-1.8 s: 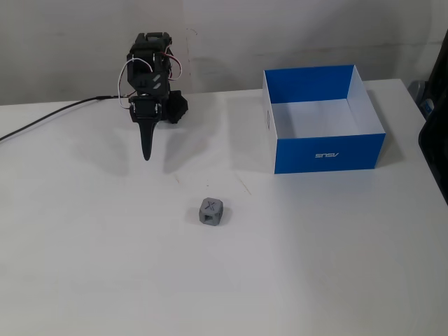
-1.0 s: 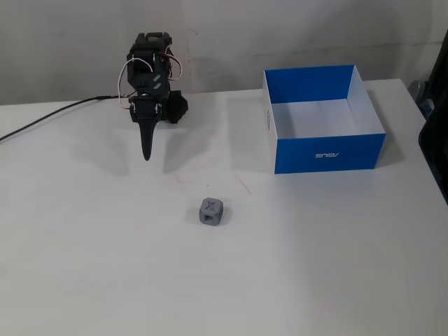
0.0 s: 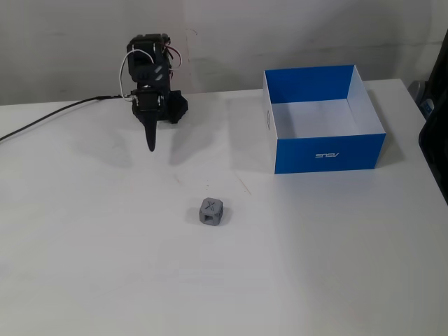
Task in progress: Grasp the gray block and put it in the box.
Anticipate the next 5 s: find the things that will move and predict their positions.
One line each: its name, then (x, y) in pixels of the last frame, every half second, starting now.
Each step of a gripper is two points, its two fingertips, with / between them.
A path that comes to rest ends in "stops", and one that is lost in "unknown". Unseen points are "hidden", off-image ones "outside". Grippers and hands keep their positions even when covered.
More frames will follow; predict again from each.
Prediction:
black robot gripper: (151, 149)/(152, 151) (154, 133)/(155, 135) (164, 128)/(166, 130) (177, 126)/(179, 127) (185, 136)/(188, 137) (194, 157)/(207, 167) (194, 173)/(211, 188) (192, 182)/(209, 202) (198, 189)/(218, 209) (204, 197)/(227, 218) (204, 199)/(223, 219)

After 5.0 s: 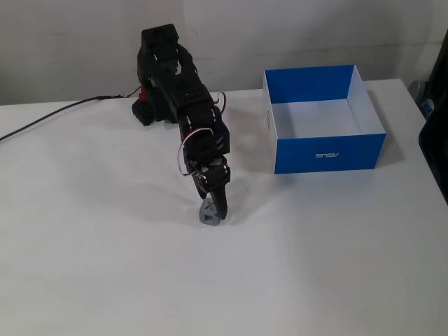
gray block: (211, 211) (204, 212) (197, 212) (191, 207) (189, 192) (200, 166) (231, 123) (262, 83) (285, 67) (301, 81) (305, 112)
black robot gripper: (204, 199)/(223, 219) (200, 200)/(217, 218) (197, 200)/(211, 217) (193, 195)/(206, 210) (191, 181)/(203, 196) (199, 156)/(214, 167) (226, 114)/(245, 118) (252, 77)/(275, 76) (273, 65)/(295, 59) (288, 61)/(315, 49) (291, 68)/(315, 58)

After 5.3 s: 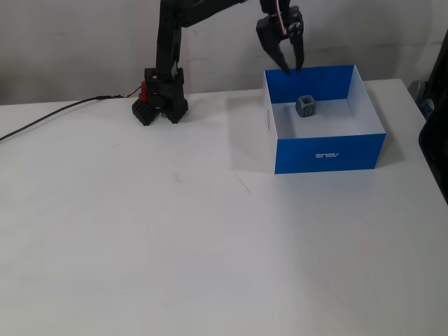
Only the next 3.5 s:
black robot gripper: (289, 74)/(299, 70) (255, 99)/(261, 97) (202, 113)/(206, 114) (162, 132)/(164, 134) (153, 160)/(154, 162) (155, 163)/(157, 164) (155, 163)/(157, 164) (152, 160)/(153, 161)

